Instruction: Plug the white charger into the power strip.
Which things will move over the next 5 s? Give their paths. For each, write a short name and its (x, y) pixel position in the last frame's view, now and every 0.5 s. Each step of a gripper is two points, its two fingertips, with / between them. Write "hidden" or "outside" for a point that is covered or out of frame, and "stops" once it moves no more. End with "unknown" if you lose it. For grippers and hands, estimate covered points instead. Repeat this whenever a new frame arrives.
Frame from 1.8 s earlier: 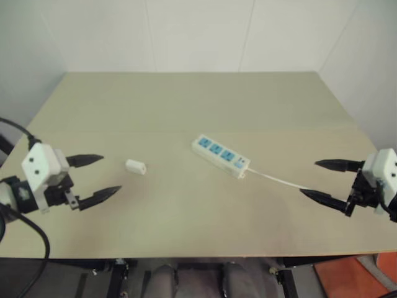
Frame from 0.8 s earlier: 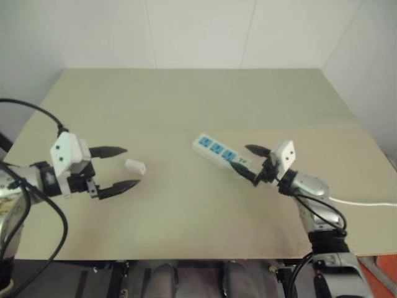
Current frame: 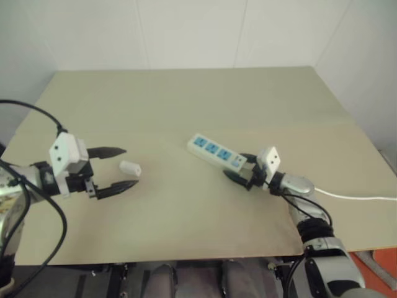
white power strip with blue sockets: (216, 154) (210, 163) (198, 181) (194, 192) (192, 201) (189, 199) (187, 197) stops
left gripper: (127, 151)/(139, 181) (129, 152)/(140, 182) (131, 150)/(140, 180) (129, 151)/(138, 181) (127, 149)/(135, 181) (128, 139)/(127, 169) (131, 130)/(123, 157) (134, 141)/(126, 165) (137, 152)/(129, 172) (139, 162)/(131, 178) (137, 163)/(131, 176)
right gripper: (236, 154)/(223, 171) (230, 159)/(218, 178) (218, 170)/(211, 194) (214, 179)/(209, 204) (210, 186)/(208, 212) (208, 185)/(205, 210) (205, 183)/(203, 209) stops

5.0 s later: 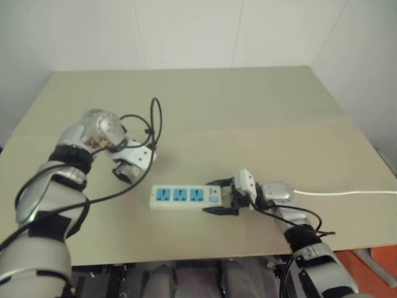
white charger: hidden hidden (176, 142) (200, 163) (202, 176) (201, 184) (200, 192) (201, 194) (200, 195) (196, 197) (194, 198)
left gripper: (137, 163)/(131, 176) (158, 153)/(154, 163) (185, 140)/(182, 149) (211, 156)/(210, 167) (213, 168)/(213, 178) (211, 175)/(211, 186) (210, 183)/(210, 194) (211, 185)/(211, 196) (210, 187)/(210, 198) (204, 190)/(204, 201) (203, 192)/(202, 203)

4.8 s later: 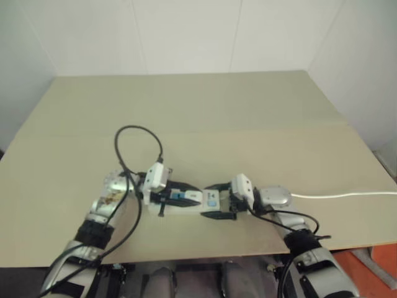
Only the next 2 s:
white charger: (194, 198) (195, 199) (197, 199) (198, 199) (204, 196)
white power strip with blue sockets: (184, 202) (184, 202) (185, 202) (187, 201) (192, 199)
left gripper: (202, 192)/(201, 203) (204, 192)/(204, 204) (195, 194)/(195, 212) (190, 185)/(192, 212) (154, 170)/(156, 198)
right gripper: (203, 188)/(200, 214) (204, 189)/(201, 214) (205, 189)/(202, 214) (205, 189)/(203, 217) (242, 175)/(239, 201)

